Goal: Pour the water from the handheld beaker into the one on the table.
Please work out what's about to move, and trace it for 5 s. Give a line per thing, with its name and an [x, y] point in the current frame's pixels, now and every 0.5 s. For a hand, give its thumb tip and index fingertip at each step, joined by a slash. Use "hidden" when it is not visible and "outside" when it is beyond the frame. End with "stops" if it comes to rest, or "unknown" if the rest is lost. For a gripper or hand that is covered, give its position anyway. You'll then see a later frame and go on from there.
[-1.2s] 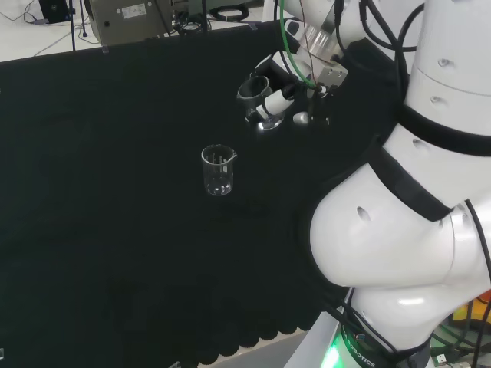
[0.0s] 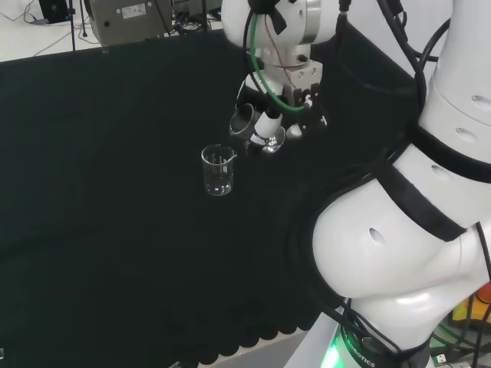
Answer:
clear glass beaker: [257, 130] [245, 120] [233, 108] [225, 109] [239, 127] [253, 133] [254, 134] [254, 135] [252, 136] [250, 136] hidden
five-fingered robot hand: [251, 151]/[242, 111] [240, 142]/[231, 102] [229, 132]/[218, 92] [222, 131]/[211, 93] [238, 148]/[226, 111] [250, 154]/[240, 116] [248, 154]/[242, 118] [246, 155]/[243, 120] [243, 156]/[242, 120] [239, 156]/[241, 120] [237, 155]/[240, 120]

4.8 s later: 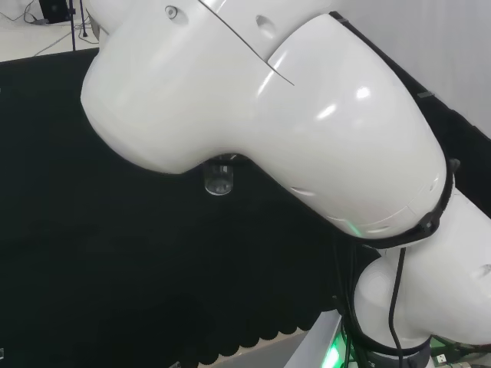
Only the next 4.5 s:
five-fingered robot hand: [238, 156]/[240, 120] [236, 155]/[239, 120] [234, 155]/[239, 120] [232, 154]/[239, 119] [231, 153]/[239, 119] [230, 153]/[239, 118] [230, 151]/[239, 117] [231, 147]/[236, 112] [232, 140]/[230, 105] [234, 133]/[225, 97]

